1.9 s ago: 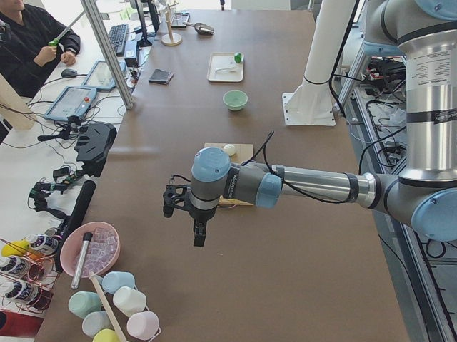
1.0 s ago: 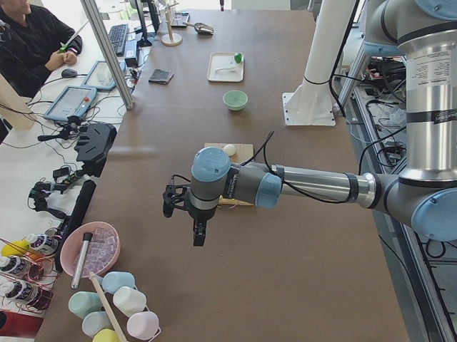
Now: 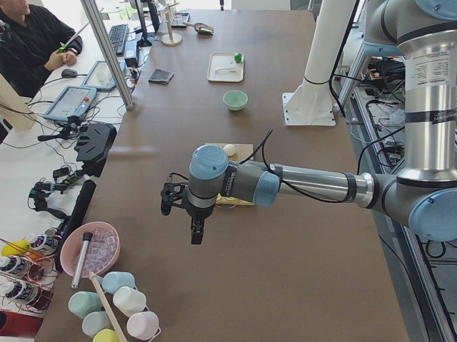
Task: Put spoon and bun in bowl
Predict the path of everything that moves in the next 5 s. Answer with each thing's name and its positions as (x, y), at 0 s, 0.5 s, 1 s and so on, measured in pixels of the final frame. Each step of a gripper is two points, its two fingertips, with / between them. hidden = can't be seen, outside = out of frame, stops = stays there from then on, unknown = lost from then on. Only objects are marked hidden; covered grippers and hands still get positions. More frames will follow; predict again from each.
left gripper: (196, 244)/(196, 240) (195, 243)/(196, 240) (189, 233)/(189, 230) (177, 216)/(179, 213) (171, 208)/(172, 205) (165, 202)/(167, 199) (162, 199)/(164, 196) (161, 198)/(163, 195) (161, 198)/(163, 195) (170, 189)/(172, 186) (183, 177)/(184, 174)
right gripper: (222, 10)/(222, 9) (221, 10)/(221, 9) (218, 13)/(218, 12) (214, 18)/(214, 17) (215, 33)/(215, 32) (216, 50)/(216, 48) (219, 60)/(219, 58) (221, 65)/(221, 63) (223, 70)/(223, 68) stops

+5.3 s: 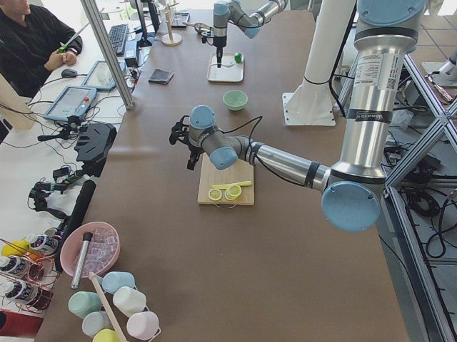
white bun: hidden (229, 150) (229, 150) (229, 150) (230, 149) (231, 147) (231, 146) (227, 138) (225, 132) (224, 128) (224, 124)
white spoon: (224, 65) (225, 68) (227, 70) (228, 72) (228, 75) (228, 77) (228, 80) hidden hidden hidden hidden
left gripper: (190, 170)/(191, 167) (211, 158)/(212, 155) (217, 154)/(219, 151) (222, 151)/(224, 148) (224, 150)/(225, 146) (225, 148)/(227, 145) (226, 147)/(228, 143) (222, 139)/(224, 136) (220, 133)/(222, 130) (220, 129)/(221, 126) (219, 125)/(221, 122)
right gripper: (219, 67)/(219, 66) (220, 70)/(220, 69) (221, 72)/(221, 71) (222, 75)/(222, 73) (222, 77)/(222, 76) (223, 79)/(223, 78) (223, 82)/(223, 81) (224, 86)/(224, 85) (224, 87)/(224, 86) (223, 86)/(223, 84) (222, 84)/(222, 82)

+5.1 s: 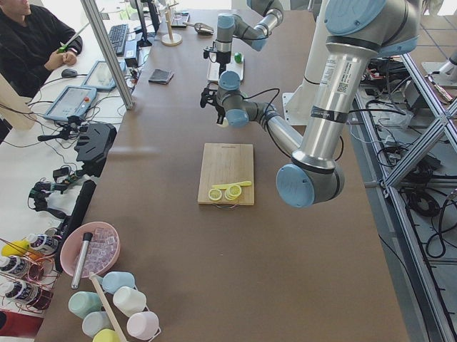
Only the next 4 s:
white bun: (224, 123) (230, 112) (236, 100) stops
left gripper: (219, 124)/(221, 121) (226, 112)/(227, 109) (232, 100)/(233, 96) (235, 96)/(235, 93) (218, 102)/(219, 99) (199, 109)/(200, 107) (191, 142)/(192, 139) (184, 179)/(186, 176) (178, 216)/(179, 213)
right gripper: (222, 83)/(222, 82) (219, 77)/(219, 75) (216, 70)/(216, 68) (217, 68)/(217, 66) (215, 53)/(215, 51) (212, 35)/(212, 33) (214, 25)/(214, 23) (216, 17)/(216, 15) (219, 8)/(219, 6)

